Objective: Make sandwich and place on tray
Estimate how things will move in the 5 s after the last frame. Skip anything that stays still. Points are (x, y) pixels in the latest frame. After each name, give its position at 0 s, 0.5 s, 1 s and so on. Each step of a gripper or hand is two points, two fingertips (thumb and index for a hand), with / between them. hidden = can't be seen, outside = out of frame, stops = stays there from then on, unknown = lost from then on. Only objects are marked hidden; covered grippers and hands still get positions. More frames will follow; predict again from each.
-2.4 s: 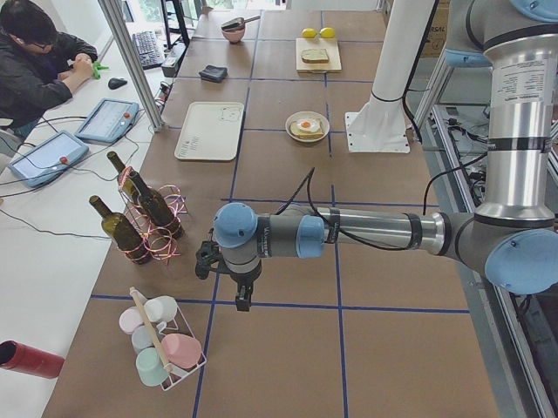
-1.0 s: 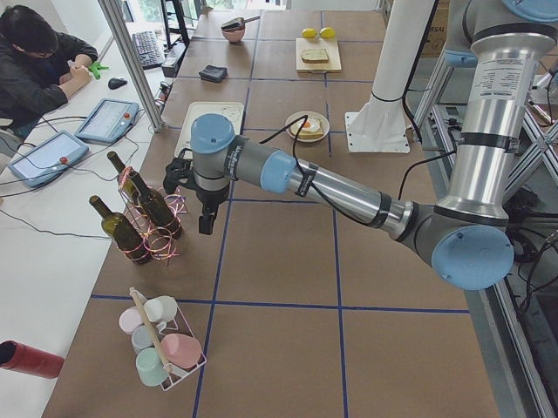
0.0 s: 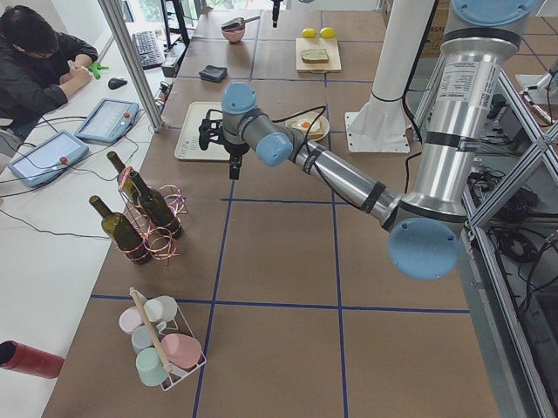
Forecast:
plain bread slice: (315, 56) (315, 56) (315, 56) (315, 56) (315, 56) (315, 56) (315, 56) (314, 57) (314, 59) (313, 60) (310, 70)
robot's left gripper: (236, 175)/(239, 151) (252, 156)/(252, 134) (263, 143)/(262, 122) stops
robot's right gripper: (277, 28)/(279, 21) (296, 35)/(297, 29) (307, 43)/(307, 37) (310, 51)/(309, 45) (312, 53)/(311, 48) (313, 53)/(313, 49) (314, 53)/(314, 50) (314, 52)/(314, 52) (313, 53)/(313, 53) (312, 54)/(312, 53) (305, 56)/(305, 56)

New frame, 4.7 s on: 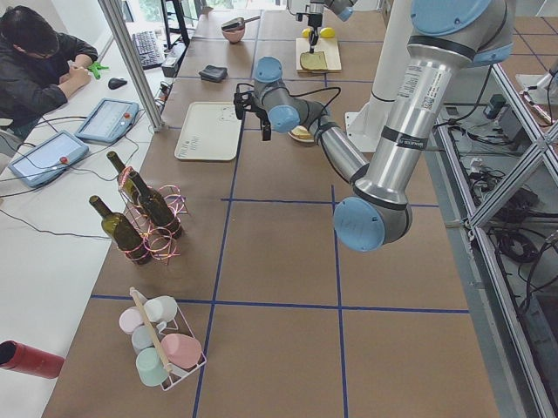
plain bread slice: (313, 61) (309, 76) (304, 92) (301, 104) hidden hidden hidden hidden hidden hidden hidden
hand on the left: (80, 69)/(88, 71) (80, 69)/(88, 71) (80, 69)/(88, 71) (80, 69)/(88, 71) (80, 69)/(88, 71) (79, 68)/(88, 70) (79, 68)/(87, 70) (76, 68)/(86, 69) (68, 67)/(82, 68) stops
robot's left gripper: (265, 140)/(263, 119) (265, 140)/(263, 120) (265, 142)/(263, 121) (265, 142)/(263, 122) (265, 143)/(262, 122) (265, 144)/(262, 123) (265, 144)/(263, 124) (282, 142)/(279, 122) (300, 142)/(297, 126) (306, 145)/(303, 134) (311, 146)/(309, 138)
robot's right gripper: (311, 54)/(311, 54) (298, 60)/(298, 60) (288, 77)/(288, 77) (299, 101)/(299, 101) (304, 110)/(304, 110) (304, 112)/(304, 112) (300, 106)/(300, 106) (283, 87)/(286, 86) (279, 79)/(281, 73) (280, 70)/(279, 63) (282, 67)/(281, 60)

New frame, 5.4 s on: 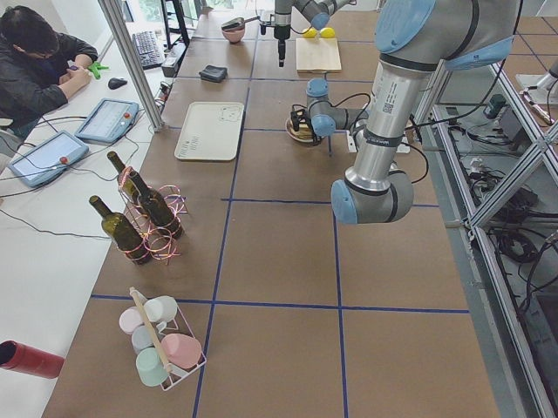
plain bread slice: (305, 125) (305, 121) (305, 118) (294, 107) (278, 96) (255, 100) (232, 104) (215, 109) (210, 116) (204, 123) (204, 123)
round white plate: (308, 126) (308, 124) (308, 121) (296, 110) (281, 100) (258, 105) (236, 109) (219, 115) (214, 121) (208, 128) (208, 129)
bread slice with fried egg: (307, 128) (307, 125) (307, 123) (295, 112) (280, 102) (257, 106) (235, 111) (219, 116) (213, 123) (208, 129) (208, 129)
green-handled reacher tool: (97, 69) (95, 66) (93, 64) (86, 59) (78, 55) hidden hidden hidden hidden (35, 45) (37, 46)
hand on the left: (69, 68)/(83, 69) (69, 73)/(79, 75) (69, 78)/(75, 82) stops
hand on the right: (77, 64)/(90, 67) (83, 61)/(94, 62) (90, 58)/(98, 56) (81, 60)/(88, 57) (69, 63)/(75, 59) outside outside outside outside outside outside
robot's left gripper: (316, 145)/(315, 138) (316, 143)/(315, 140) (314, 138)/(314, 137) (308, 124)/(307, 123) (294, 112)/(294, 111) (270, 115)/(269, 115) (239, 124)/(238, 123) (227, 133)/(227, 132) (227, 135)/(226, 133) (230, 136)/(225, 131) (248, 141)/(239, 128)
robot's right gripper: (282, 67)/(281, 60) (283, 66)/(282, 59) (284, 61)/(284, 53) (285, 50)/(283, 42) (287, 40)/(283, 32) (287, 35)/(283, 27) (287, 30)/(283, 23) (287, 30)/(284, 22) (287, 29)/(283, 22) (286, 28)/(283, 21) (287, 24)/(284, 16)

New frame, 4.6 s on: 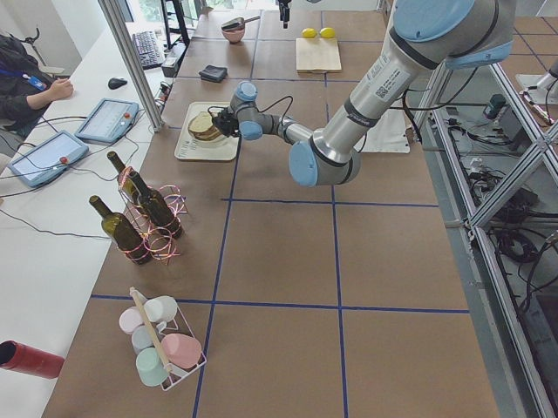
robot's left gripper: (231, 136)/(226, 131) (251, 142)/(241, 127) (250, 153)/(245, 135) (236, 179)/(238, 159) (240, 232)/(246, 208) (246, 291)/(251, 261) (248, 300)/(251, 268) (246, 303)/(248, 270) (243, 301)/(245, 268) stops
robot's right gripper: (286, 28)/(283, 20) (287, 23)/(284, 15) (288, 14)/(285, 6) (282, 8)/(280, 0) (278, 5)/outside (276, 4)/outside (276, 4)/outside (276, 2)/outside (280, 3)/outside stops

